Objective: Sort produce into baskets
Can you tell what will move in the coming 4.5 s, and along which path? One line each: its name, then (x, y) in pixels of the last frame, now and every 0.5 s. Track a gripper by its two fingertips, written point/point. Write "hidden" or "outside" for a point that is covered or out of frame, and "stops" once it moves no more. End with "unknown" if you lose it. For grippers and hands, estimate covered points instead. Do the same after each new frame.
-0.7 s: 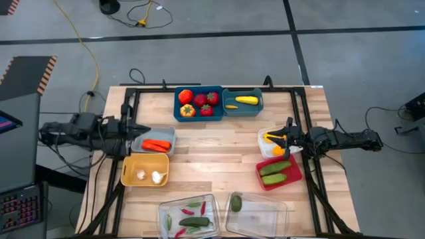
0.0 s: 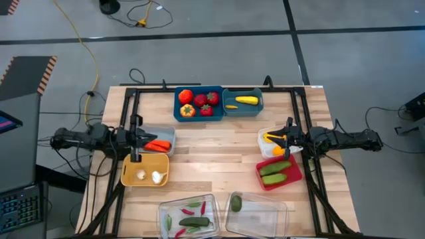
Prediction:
robot's left gripper: (158, 137)/(158, 137) (160, 141)/(160, 141) (164, 137)/(164, 137) stops

